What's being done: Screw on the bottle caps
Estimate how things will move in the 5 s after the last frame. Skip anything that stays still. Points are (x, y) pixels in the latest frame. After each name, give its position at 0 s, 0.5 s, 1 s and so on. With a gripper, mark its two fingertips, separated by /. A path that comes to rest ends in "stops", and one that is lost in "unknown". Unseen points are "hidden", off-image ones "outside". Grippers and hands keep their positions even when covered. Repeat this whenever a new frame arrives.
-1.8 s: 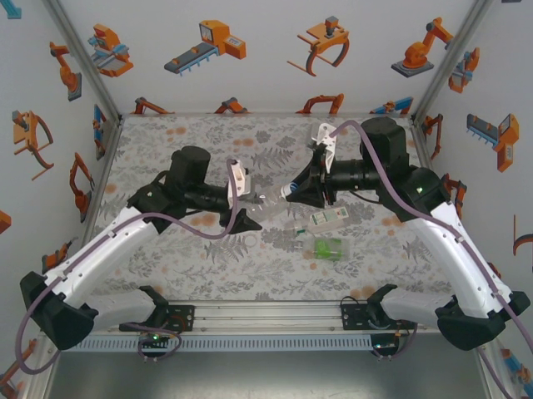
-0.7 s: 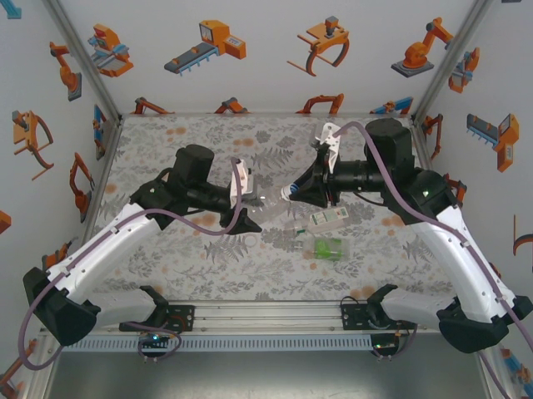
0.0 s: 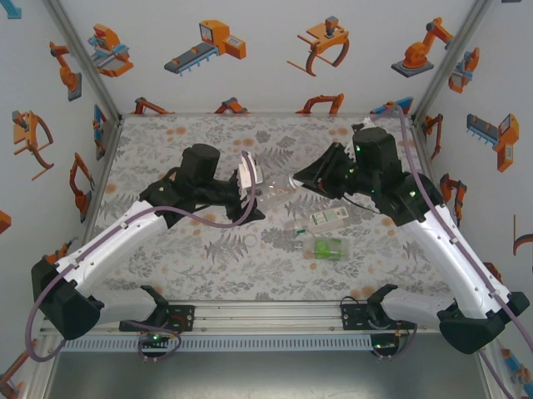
clear plastic bottle: (272, 195) (266, 196) (264, 200) (264, 200) (264, 200) (269, 202) (270, 203) (268, 204) (272, 190) (272, 205) (272, 219)
white and blue bottle cap: (297, 181) (292, 183) (290, 189) (291, 191) (291, 191) (296, 192) (297, 193) (297, 195) (299, 180) (301, 196) (301, 210)
robot's left gripper: (267, 189)/(271, 207) (262, 190)/(266, 210) (260, 192)/(263, 212) (261, 193)/(263, 213) (261, 193)/(264, 214) (270, 192)/(271, 214) (273, 204)/(270, 226) (269, 198)/(268, 220) (267, 182)/(271, 204) (267, 192)/(269, 213) (269, 211)/(266, 233)
robot's right gripper: (305, 163)/(312, 169) (305, 162)/(313, 170) (302, 168)/(312, 180) (298, 171)/(305, 180) (298, 173)/(303, 180) (300, 167)/(305, 166) (299, 195)/(300, 183) (300, 184)/(303, 175) (310, 160)/(314, 167) (308, 158)/(320, 167) (307, 192)/(316, 180)

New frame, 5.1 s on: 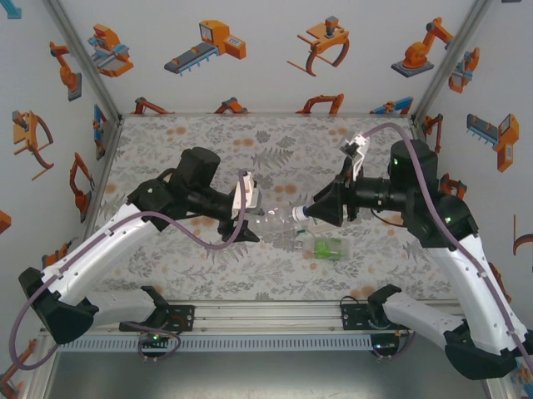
white and blue bottle cap: (301, 213) (300, 212) (300, 211) (300, 210) (309, 209) (314, 210) (309, 210) (307, 213) (307, 216) (305, 215) (299, 210)
robot's right gripper: (305, 193)/(312, 183) (299, 196)/(304, 189) (299, 195)/(304, 189) (299, 195)/(302, 190) (309, 203)/(309, 191) (316, 211)/(315, 196) (311, 209)/(309, 194) (308, 212)/(306, 197) (305, 216)/(304, 202) (304, 207)/(307, 197) (301, 192)/(305, 199)

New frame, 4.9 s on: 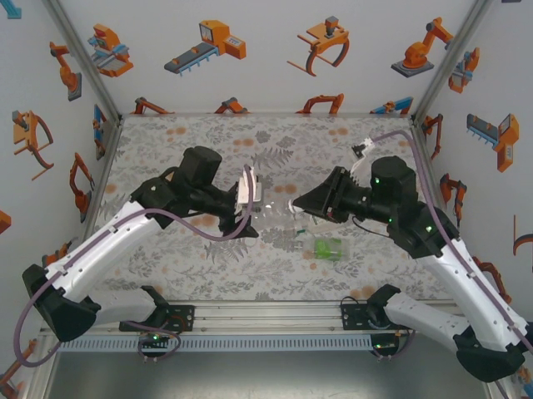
clear plastic bottle: (268, 214) (267, 211) (267, 208) (267, 206) (267, 204) (262, 196) (262, 195) (252, 188) (242, 181) (224, 180) (224, 179)
white and blue bottle cap: (297, 205) (308, 227) (317, 254) (321, 290) (321, 298) (321, 298) (321, 298) (306, 270) (292, 242) (282, 203) (281, 205)
robot's left gripper: (267, 208)/(266, 228) (263, 208)/(262, 229) (267, 199)/(267, 220) (267, 199)/(268, 220) (266, 197)/(267, 218) (260, 191)/(263, 211) (261, 190)/(264, 210) (261, 190)/(264, 210) (242, 182)/(249, 200) (221, 181)/(232, 197) (221, 181)/(232, 196)
robot's right gripper: (302, 187)/(307, 192) (299, 196)/(303, 207) (309, 185)/(324, 200) (316, 186)/(334, 197) (325, 200)/(341, 207) (329, 273)/(340, 274) (320, 279)/(329, 280) (322, 282)/(324, 283) (296, 229)/(296, 229) (282, 190)/(282, 190) (279, 194)/(283, 194)

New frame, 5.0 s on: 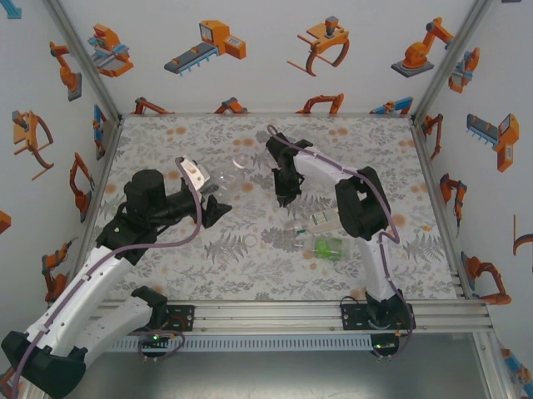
white and blue bottle cap: (281, 205) (282, 204) (284, 202) (286, 203) (286, 203) (286, 204) (285, 203) (283, 202) (280, 201) (270, 198) (267, 195)
robot's right gripper: (279, 194)/(283, 194) (280, 191)/(282, 191) (278, 187)/(288, 187) (287, 188)/(290, 188) (289, 187)/(290, 187) (290, 193)/(290, 193) (289, 193)/(289, 193) (285, 188)/(287, 188) (282, 187)/(284, 187) (283, 189)/(283, 189) (274, 184)/(279, 184)

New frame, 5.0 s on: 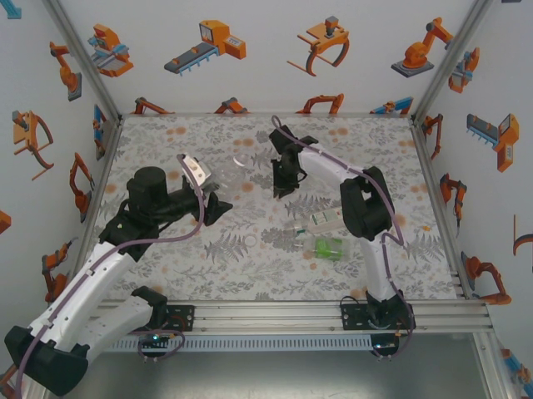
white and blue bottle cap: (267, 195) (267, 190) (266, 190) (282, 203) (285, 204) (284, 204) (282, 204) (279, 206) stops
robot's right gripper: (274, 184)/(279, 185) (269, 179)/(274, 179) (271, 180)/(272, 180) (283, 190)/(283, 190) (284, 190)/(288, 191) (286, 188)/(288, 188) (287, 188)/(288, 188) (288, 193)/(289, 193) (286, 192)/(289, 192) (281, 193)/(285, 193) (282, 195)/(286, 196)

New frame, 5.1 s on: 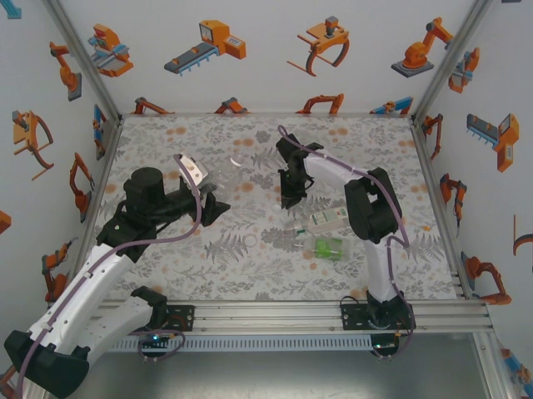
white and blue bottle cap: (277, 208) (277, 208) (276, 208) (276, 208) (274, 207) (274, 206) (274, 206) (274, 206) (274, 208) (272, 202) (270, 195)
robot's right gripper: (282, 195)/(286, 196) (281, 194)/(286, 194) (280, 195)/(284, 195) (283, 196)/(285, 196) (268, 190)/(280, 190) (263, 193)/(277, 193) (264, 194)/(277, 194) (264, 197)/(278, 197) (268, 199)/(276, 200) (267, 197)/(279, 197) (259, 180)/(271, 181)

